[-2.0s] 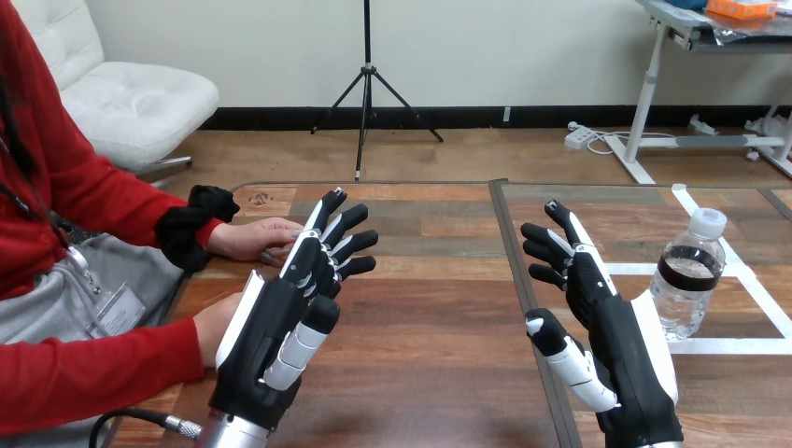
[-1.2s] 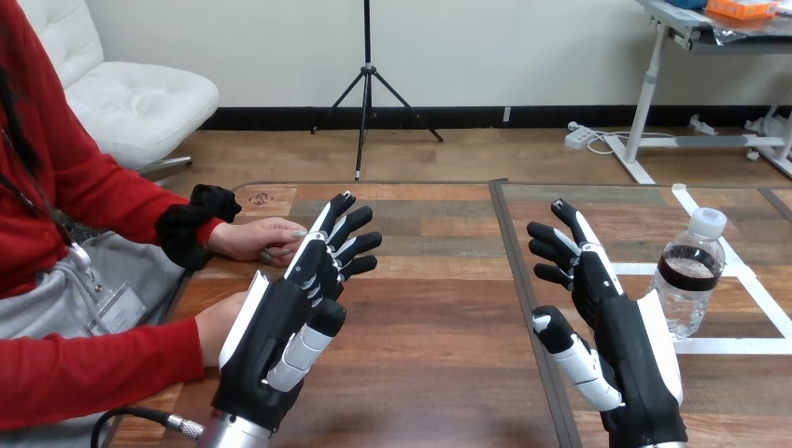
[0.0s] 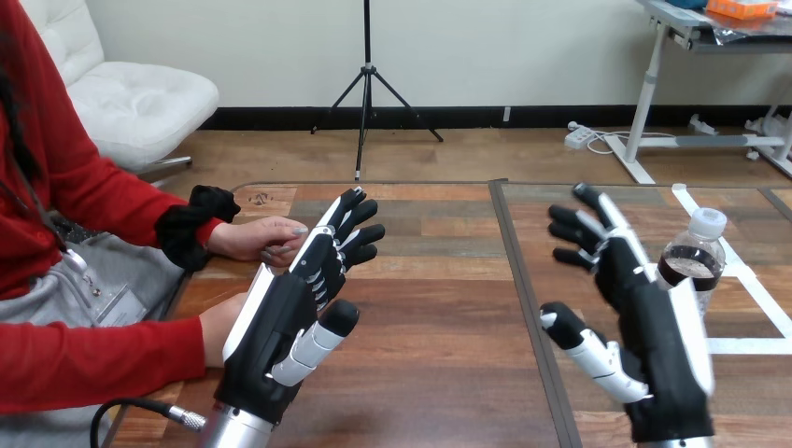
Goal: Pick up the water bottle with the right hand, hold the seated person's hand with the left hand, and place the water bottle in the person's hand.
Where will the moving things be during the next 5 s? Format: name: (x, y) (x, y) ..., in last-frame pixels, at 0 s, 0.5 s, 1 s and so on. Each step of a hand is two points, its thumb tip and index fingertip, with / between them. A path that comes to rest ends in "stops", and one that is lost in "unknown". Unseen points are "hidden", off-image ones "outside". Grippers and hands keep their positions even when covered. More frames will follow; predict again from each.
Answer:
left robot hand: (350, 307)/(359, 192) (349, 307)/(356, 191) (345, 304)/(353, 189) (339, 301)/(345, 187) (337, 301)/(345, 186) (330, 298)/(340, 184) (324, 297)/(335, 182) (323, 296)/(334, 176) stops
right robot hand: (547, 312)/(579, 189) (561, 302)/(616, 156) (588, 301)/(684, 132) (647, 290)/(777, 125) (677, 286)/(790, 130) (674, 287)/(790, 136) (698, 277)/(790, 161) (703, 274)/(790, 187) (682, 276)/(785, 214) (663, 280)/(765, 222) (645, 285)/(745, 229)
human hand (with ring) on the left: (283, 295)/(281, 309) (283, 295)/(281, 309) (283, 295)/(281, 309) (283, 296)/(281, 311) (282, 296)/(280, 311) (276, 296)/(277, 311) (272, 296)/(276, 312) (272, 295)/(276, 311) (267, 291)/(272, 308) (265, 285)/(272, 303) (264, 280)/(272, 297)
human hand (with black scrunchie) on the right: (306, 230)/(299, 244) (304, 229)/(298, 243) (303, 225)/(298, 240) (302, 226)/(297, 241) (270, 257)/(280, 260) (198, 303)/(240, 286) (199, 304)/(228, 301) (218, 296)/(238, 283) (181, 297)/(224, 291) (190, 295)/(226, 287) (199, 292)/(229, 283)

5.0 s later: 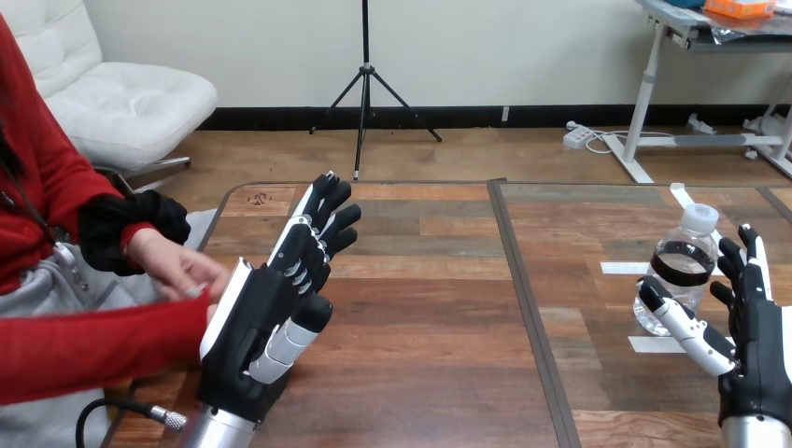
clear water bottle with black label: (678, 271) (672, 269) (669, 267) (669, 267) (668, 267) (667, 267) (667, 267) (667, 267) (667, 267) (663, 266) (657, 264)
left robot hand: (322, 301)/(330, 176) (323, 301)/(330, 176) (321, 299)/(329, 173) (315, 298)/(324, 167) (312, 299)/(322, 165) (306, 301)/(317, 164) (296, 304)/(307, 163) (291, 307)/(305, 167) (291, 308)/(305, 166) (298, 308)/(312, 165) (306, 308)/(322, 163)
right robot hand: (645, 285)/(745, 229) (642, 281)/(736, 235) (634, 287)/(721, 255) (642, 278)/(727, 259) (649, 272)/(731, 260) (651, 266)/(730, 257) (652, 260)/(729, 255) (649, 255)/(723, 251) (637, 247)/(712, 235) (625, 239)/(703, 225) (615, 232)/(695, 216)
human hand (with ring) on the left: (264, 280)/(272, 297) (277, 266)/(287, 283) (275, 269)/(285, 286) (271, 266)/(281, 283) (262, 269)/(274, 286) (255, 278)/(267, 295) (257, 302)/(266, 318) (293, 297)/(286, 317) (302, 294)/(291, 315) stops
human hand (with black scrunchie) on the right: (199, 292)/(229, 283) (217, 278)/(238, 270) (215, 281)/(236, 271) (210, 280)/(232, 270) (194, 280)/(218, 271) (182, 286)/(212, 267) (258, 240)/(263, 248) (290, 232)/(287, 247) (295, 232)/(291, 247) (299, 231)/(294, 246) (302, 230)/(297, 245)

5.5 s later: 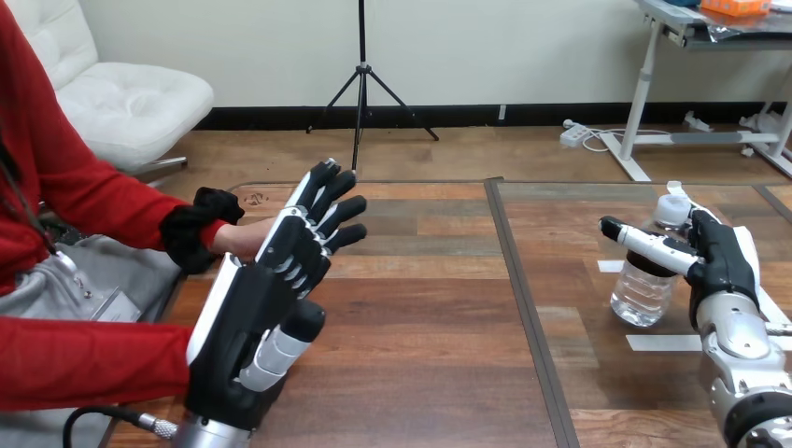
clear water bottle with black label: (652, 262) (650, 271) (652, 277) (650, 277) (632, 268) (601, 249) (574, 252) (550, 270) (526, 287) (500, 283) (488, 255)
left robot hand: (314, 308)/(332, 162) (319, 299)/(337, 151) (317, 289)/(336, 137) (312, 287)/(332, 135) (315, 289)/(334, 137) (335, 294)/(346, 149) (341, 301)/(337, 153) (337, 310)/(314, 153) (334, 319)/(291, 152) (311, 330)/(277, 155) (277, 343)/(259, 168)
right robot hand: (605, 224)/(687, 208) (606, 231)/(669, 222) (608, 233)/(643, 230) (611, 225)/(642, 227) (598, 209)/(626, 213) (563, 196)/(586, 193) (533, 203)/(554, 196) (505, 224)/(526, 212) (476, 245)/(499, 229) (448, 246)/(470, 228) (436, 222)/(455, 202)

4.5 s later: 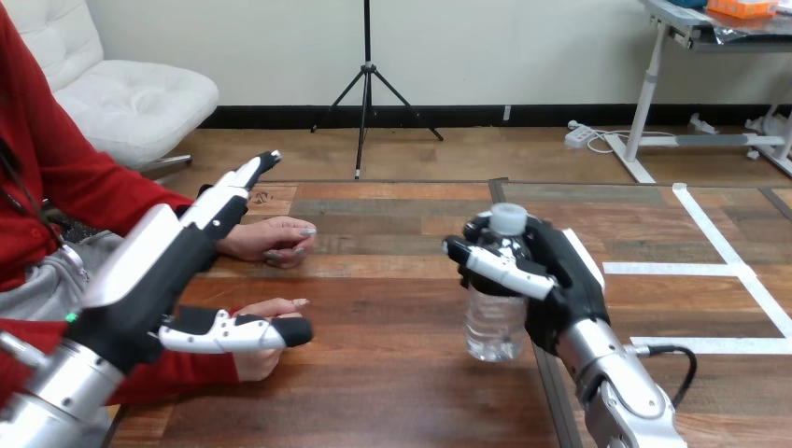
clear water bottle with black label: (500, 283) (488, 255) (483, 216) (474, 171) (465, 129) (461, 108) (465, 98) (470, 81) (472, 63) (475, 48) (479, 41)
left robot hand: (311, 330)/(277, 155) (277, 343)/(259, 168) (256, 348)/(250, 181) (242, 362)/(252, 214) (232, 376)/(253, 249) (232, 384)/(254, 269) (231, 393)/(255, 285) (226, 399)/(252, 296) (222, 406)/(255, 305) (219, 412)/(256, 316) (219, 407)/(254, 313)
right robot hand: (448, 246)/(470, 228) (436, 222)/(455, 202) (425, 186)/(447, 163) (413, 144)/(436, 117) (401, 103)/(424, 75) (396, 77)/(420, 53) (403, 62)/(427, 38) (413, 39)/(434, 19) (420, 16)/(434, 7) (427, 0)/(435, 0) (431, 0)/(439, 0)

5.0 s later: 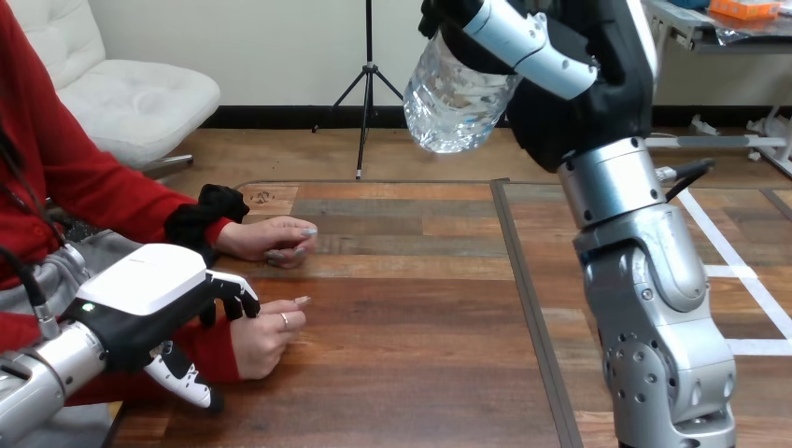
clear water bottle with black label: (479, 41) (483, 38) (486, 37) (486, 42) (489, 45) (489, 48) (488, 51) (486, 53) (486, 54) (485, 55) (479, 57)
left robot hand: (219, 407)/(254, 313) (217, 403)/(249, 308) (207, 410)/(238, 308) (207, 407)/(231, 302) (207, 404)/(224, 295) (209, 399)/(221, 291) (210, 393)/(221, 289) (212, 389)/(220, 289) (212, 389)/(222, 299) (212, 388)/(225, 309) (214, 389)/(230, 311)
human hand (with ring) on the left: (308, 299)/(304, 319) (303, 295)/(301, 313) (298, 291)/(296, 309) (307, 300)/(304, 320) (311, 304)/(306, 325) (313, 306)/(307, 327) (317, 309)/(309, 330) stops

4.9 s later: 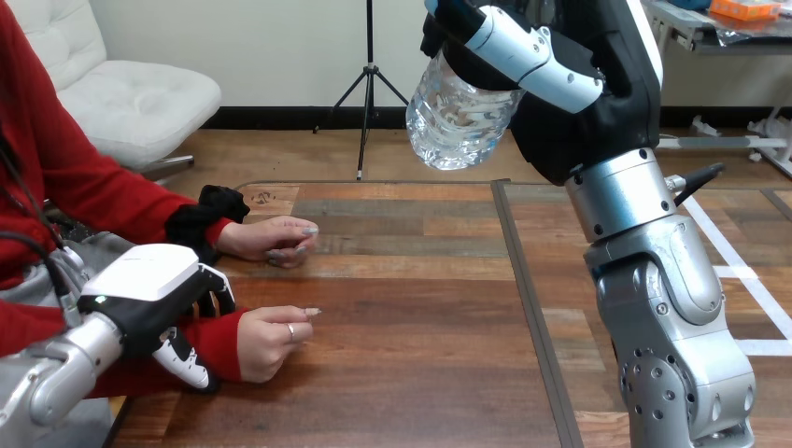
clear water bottle with black label: (480, 57) (473, 58) (470, 59) (467, 59) (467, 59) (466, 60) (454, 80) (436, 113) (417, 148) (401, 192) (392, 220)
left robot hand: (214, 389)/(230, 311) (215, 390)/(231, 313) (213, 389)/(231, 311) (210, 388)/(230, 310) (212, 387)/(233, 307) (215, 388)/(233, 304) (216, 388)/(231, 304) (218, 388)/(231, 304) (221, 387)/(231, 306) (231, 385)/(235, 313) (233, 387)/(236, 316)
right robot hand: (431, 2)/(441, 0) (422, 4)/(433, 0) (419, 4)/(430, 0) (415, 4)/(428, 0) (415, 3)/(428, 0) (414, 4)/(427, 0) (398, 32)/(414, 19) (374, 78)/(394, 49) (349, 124)/(374, 85) (329, 172)/(356, 135) (322, 203)/(348, 161)
human hand (with ring) on the left: (318, 312)/(311, 330) (318, 312)/(311, 330) (324, 317)/(315, 335) (329, 322)/(318, 339) (338, 330)/(324, 347) (343, 333)/(329, 348) (344, 331)/(331, 347) (344, 331)/(332, 347) (344, 329)/(333, 346) stops

